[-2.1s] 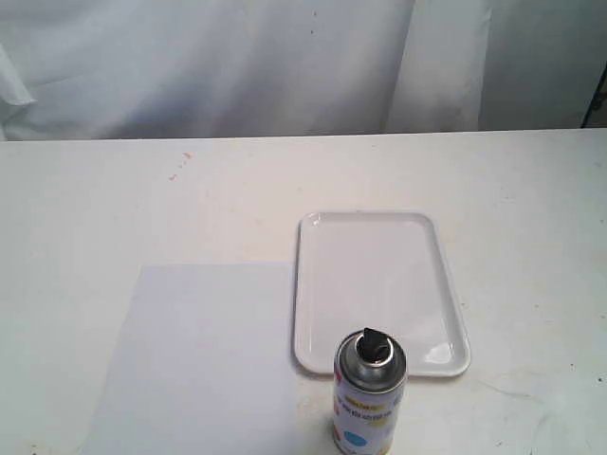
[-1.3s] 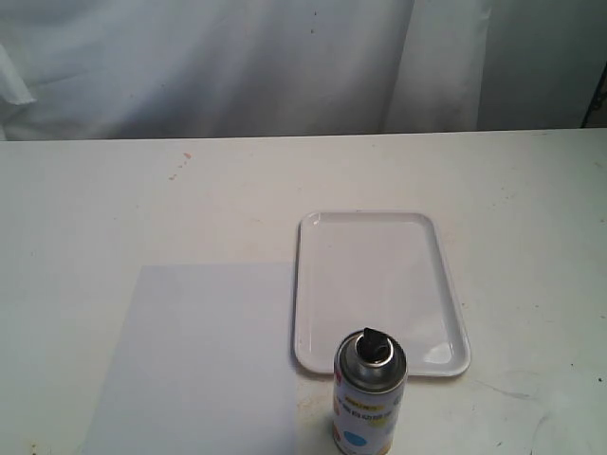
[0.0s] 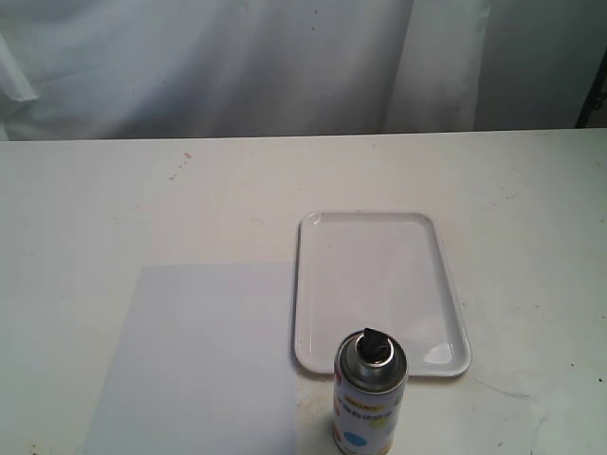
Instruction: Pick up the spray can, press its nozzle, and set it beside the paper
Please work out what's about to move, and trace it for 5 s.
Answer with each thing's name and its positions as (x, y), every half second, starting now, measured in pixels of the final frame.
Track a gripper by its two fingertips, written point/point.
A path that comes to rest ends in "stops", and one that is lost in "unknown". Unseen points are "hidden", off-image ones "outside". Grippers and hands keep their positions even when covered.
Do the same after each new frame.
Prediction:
robot's right gripper: outside outside (579, 100)/(579, 100) (540, 177)/(540, 177) (529, 257)/(529, 257) (491, 310)/(491, 310) (467, 344)/(467, 344) (444, 353)/(468, 334) (415, 351)/(451, 325) (427, 299)/(469, 268) (391, 328)/(415, 268)

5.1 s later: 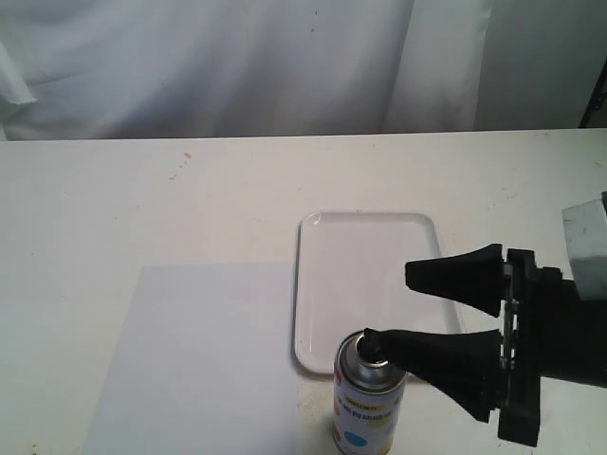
robot's right gripper: (383, 339)/(406, 275) (370, 370)/(396, 306) (365, 357)/(400, 293) (372, 357)/(411, 293) (378, 367)/(418, 300) (379, 369)/(418, 299) (372, 389)/(407, 310) (371, 412)/(403, 326) (370, 426)/(403, 347) (361, 429)/(394, 356) (353, 416)/(384, 345)

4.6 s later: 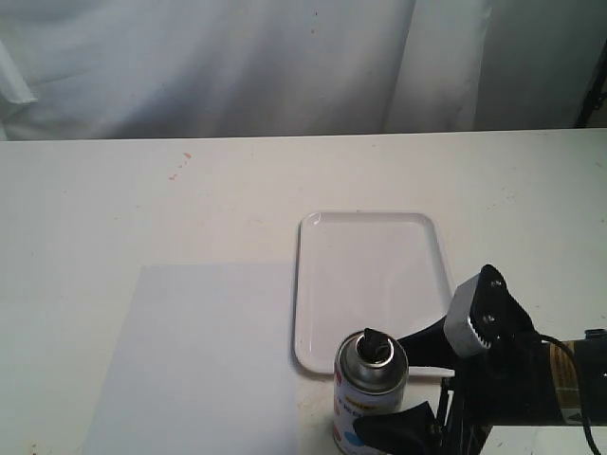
spray can: (368, 395) (368, 395) (368, 395) (368, 395) (371, 391) (372, 391) (372, 391) (373, 391) (374, 384) (382, 356) (385, 311)
robot's right gripper: (359, 428)/(391, 355) (349, 418)/(381, 347) (344, 428)/(376, 353) (344, 427)/(377, 352) (351, 407)/(390, 333) (346, 428)/(382, 353) (343, 426)/(380, 350) (340, 417)/(377, 343) (331, 404)/(367, 335) (337, 370)/(365, 324) (367, 316)/(405, 284)

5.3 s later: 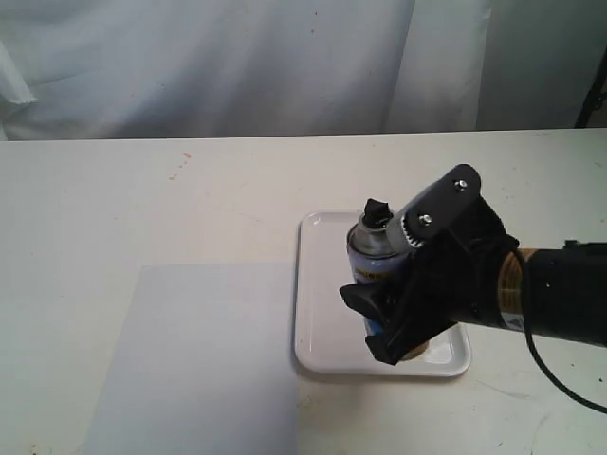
spray can: (386, 282) (396, 267) (362, 268) (321, 301) (309, 283) (300, 296) (287, 321) (277, 343) (275, 341) (275, 339) hidden
robot's left gripper: outside outside outside outside outside outside outside outside outside (39, 211)/(39, 211) (95, 241)/(95, 241)
robot's right gripper: (347, 292)/(386, 254) (364, 282)/(395, 231) (333, 279)/(354, 224) (299, 308)/(315, 249) (285, 291)/(308, 233) (273, 307)/(297, 247) (259, 339)/(275, 275) (260, 354)/(271, 289) (260, 354)/(271, 289) (269, 354)/(280, 290) (270, 354)/(279, 289)

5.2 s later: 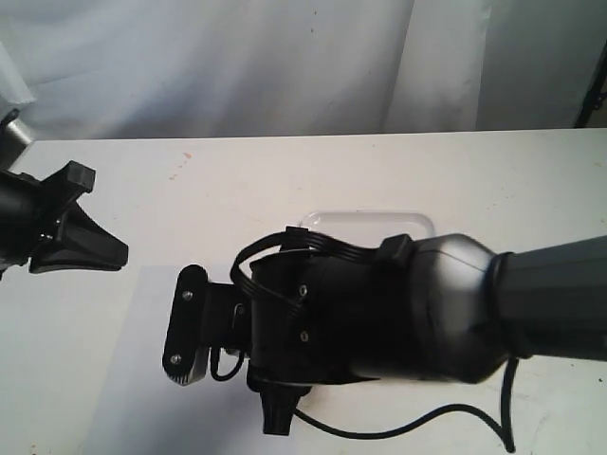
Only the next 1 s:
robot's left gripper: (136, 261)/(136, 261) (164, 264)/(164, 264) (179, 286)/(179, 286)
robot's right gripper: (276, 353)/(285, 291) (264, 341)/(278, 279) (273, 350)/(286, 288)

